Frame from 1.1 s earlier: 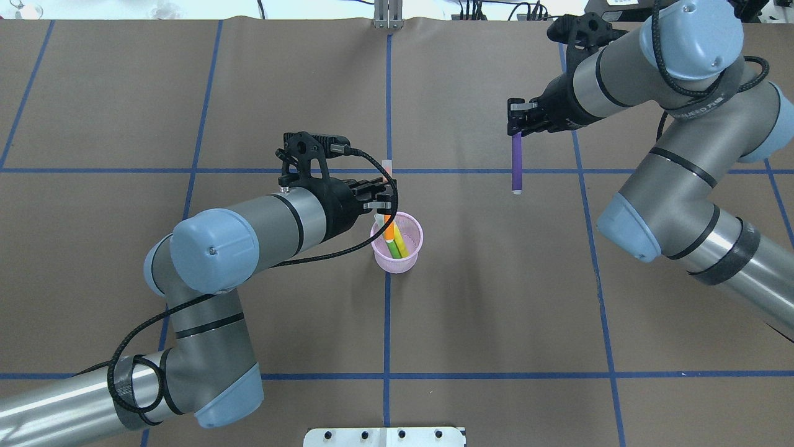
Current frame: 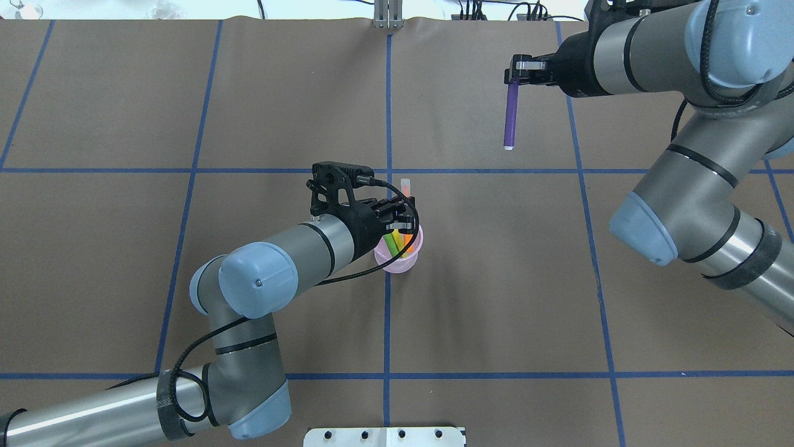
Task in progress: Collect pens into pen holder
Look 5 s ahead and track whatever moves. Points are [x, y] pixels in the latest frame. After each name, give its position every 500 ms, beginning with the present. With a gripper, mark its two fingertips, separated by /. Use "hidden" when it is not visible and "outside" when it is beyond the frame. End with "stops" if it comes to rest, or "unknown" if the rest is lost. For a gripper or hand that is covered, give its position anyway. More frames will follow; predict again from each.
orange highlighter pen: [407, 216] [408, 223] [410, 229] [411, 235] [410, 235] [409, 236] hidden hidden [409, 237] stops
purple highlighter pen: [511, 109] [486, 110] [461, 110] [436, 119] [406, 174] [395, 210] [396, 233] [397, 240] stops
robot's left gripper: [406, 199]/[414, 201] [397, 206]/[430, 212] [361, 174]/[405, 181] [281, 103]/[325, 103] [222, 85]/[267, 88] [195, 97]/[240, 103] [193, 102]/[237, 107] [187, 97]/[231, 101] [119, 61]/[167, 70] outside/[41, 55] outside
robot's right gripper: [506, 78]/[515, 79] [503, 65]/[512, 66] [487, 57]/[496, 57] [428, 89]/[438, 89] [396, 147]/[405, 145] [385, 190]/[394, 187] [376, 198]/[396, 192] [357, 200]/[409, 184] [422, 163]/[475, 147] [539, 136]/[596, 126] [676, 130]/[736, 122]

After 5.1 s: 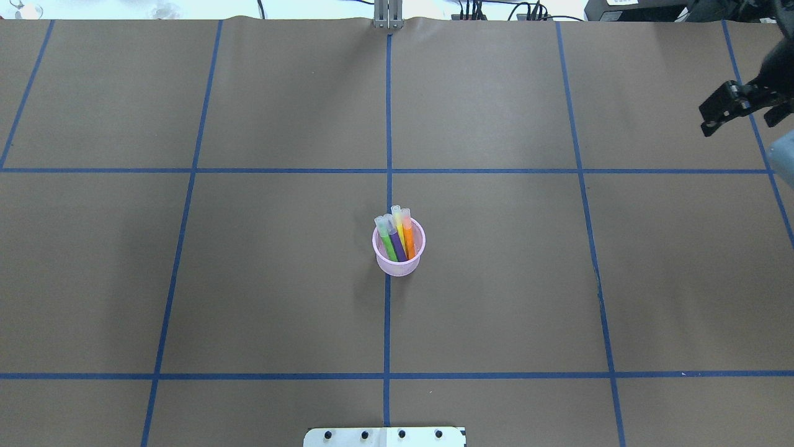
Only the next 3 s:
robot's right gripper: [705, 132]/[765, 123] outside outside outside outside outside outside

